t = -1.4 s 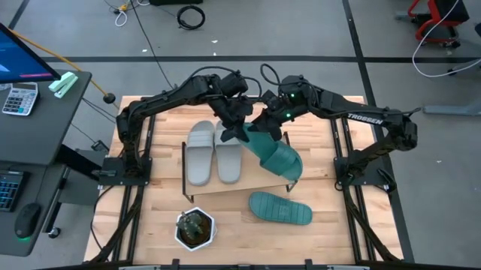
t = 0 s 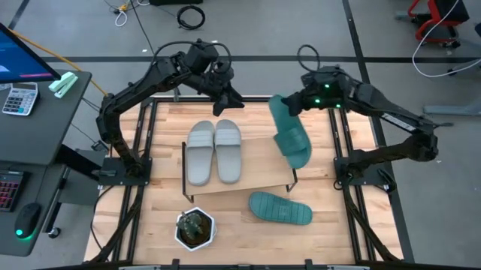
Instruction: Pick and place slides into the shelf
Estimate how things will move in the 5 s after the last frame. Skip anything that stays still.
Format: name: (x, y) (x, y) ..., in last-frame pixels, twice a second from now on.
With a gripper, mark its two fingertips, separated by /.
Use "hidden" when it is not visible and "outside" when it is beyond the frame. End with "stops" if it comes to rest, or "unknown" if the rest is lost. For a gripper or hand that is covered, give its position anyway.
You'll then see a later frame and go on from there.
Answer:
teal slide sandal: (290, 132) (287, 136) (284, 140) (280, 145) (279, 149) (278, 154) (277, 159) (279, 164) stops
robot's left gripper: (243, 100)/(244, 106) (242, 103)/(243, 108) (246, 122)/(246, 128) (248, 134)/(248, 140) (251, 136)/(251, 142) stops
robot's right gripper: (280, 100)/(283, 99) (290, 111)/(291, 111) (281, 113)/(281, 114) (276, 114)/(276, 115) (272, 118)/(272, 119) (267, 120)/(267, 120) (271, 128)/(272, 129) (275, 134)/(276, 135) stops

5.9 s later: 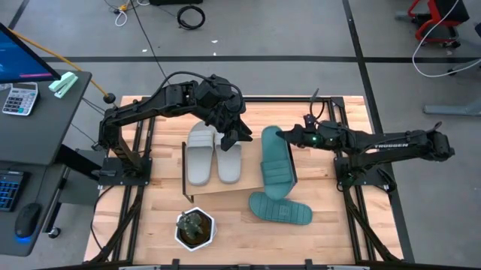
robot's left gripper: (251, 134)/(252, 140) (251, 134)/(252, 140) (251, 134)/(252, 140) (251, 134)/(252, 140) (251, 134)/(251, 140) (251, 134)/(251, 140) (251, 134)/(251, 140) (250, 135)/(250, 140) (246, 137)/(247, 143) (244, 149)/(244, 154) (246, 145)/(246, 151)
robot's right gripper: (276, 133)/(276, 133) (276, 139)/(278, 140) (276, 139)/(281, 139) (281, 138)/(287, 137) (294, 155)/(296, 153) (296, 167)/(296, 167) (292, 170)/(293, 170) (298, 171)/(298, 171) (315, 179)/(315, 179) (318, 199)/(319, 199) (310, 229)/(311, 222)

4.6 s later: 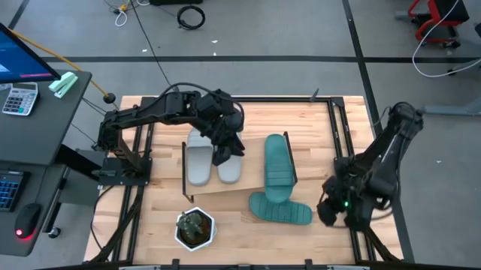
robot's left gripper: (244, 150)/(244, 155) (248, 144)/(249, 149) (252, 144)/(253, 149) (252, 147)/(253, 152) (251, 147)/(252, 152) (251, 147)/(252, 152) (251, 149)/(252, 153) stops
robot's right gripper: (317, 206)/(318, 205) (309, 230)/(310, 220) (304, 225)/(304, 212) (300, 222)/(300, 209) (296, 222)/(296, 209) (297, 223)/(297, 210) (297, 223)/(297, 221) (307, 243)/(307, 243) (311, 239)/(310, 234) (304, 231)/(308, 220) (310, 223)/(314, 212)

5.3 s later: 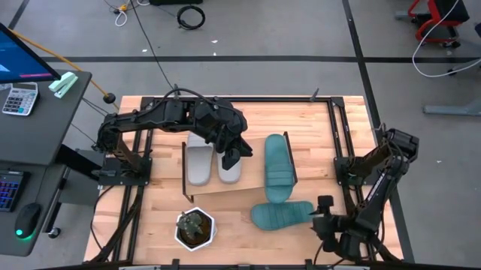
teal slide sandal: (282, 215) (282, 215) (281, 215) (281, 215) (282, 222) (295, 242) (317, 246) (318, 248) stops
robot's right gripper: (310, 226)/(309, 213) (302, 230)/(298, 217) (295, 228)/(292, 216) (292, 228)/(291, 218) (294, 227)/(294, 225) (306, 243)/(306, 243) (312, 232)/(312, 232) (310, 246)/(306, 235) (306, 256)/(300, 244) (303, 259)/(296, 248) (308, 258)/(302, 247)

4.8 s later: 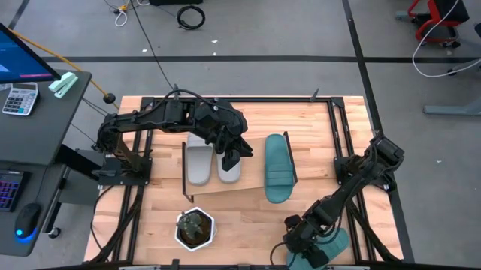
teal slide sandal: (317, 250) (322, 249) (328, 247) (322, 221) (315, 196) (319, 132) (309, 103) (316, 89) (313, 151) stops
robot's left gripper: (252, 151)/(252, 155) (252, 151)/(252, 155) (252, 151)/(252, 155) (252, 151)/(252, 155) (252, 151)/(252, 155) (254, 150)/(255, 154) (271, 129)/(272, 135) (277, 101)/(279, 115) (272, 92)/(278, 105) (270, 99)/(275, 111) (264, 105)/(270, 118)
robot's right gripper: (305, 259)/(298, 248) (310, 256)/(306, 249) (312, 253)/(311, 252) (312, 223)/(311, 222) (317, 179)/(317, 179) (338, 122)/(338, 122) (326, 93)/(326, 93) (330, 75)/(330, 75) (315, 77)/(315, 77) (324, 93)/(326, 90) (324, 115)/(326, 108)

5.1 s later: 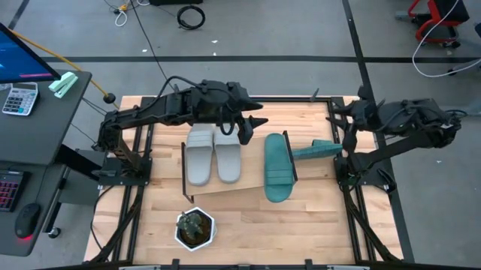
teal slide sandal: (313, 151) (313, 151) (313, 151) (313, 151) (313, 151) (313, 151) (313, 151) (314, 151) (319, 137) (322, 102) (309, 106)
robot's left gripper: (262, 107)/(268, 119) (261, 106)/(267, 118) (260, 107)/(266, 119) (258, 109)/(263, 121) (256, 109)/(261, 120) (254, 110)/(259, 122) (254, 111)/(259, 122) (253, 110)/(258, 122) (253, 108)/(258, 118) (253, 109)/(257, 118) (261, 106)/(264, 121)
robot's right gripper: (324, 119)/(327, 112) (329, 141)/(329, 134) (324, 151)/(324, 145) (320, 149)/(320, 144) (315, 147)/(314, 142) (319, 150)/(317, 139) (318, 151)/(316, 138) (325, 156)/(324, 143) (330, 144)/(330, 141) (332, 110)/(334, 106) (312, 122)/(314, 119)

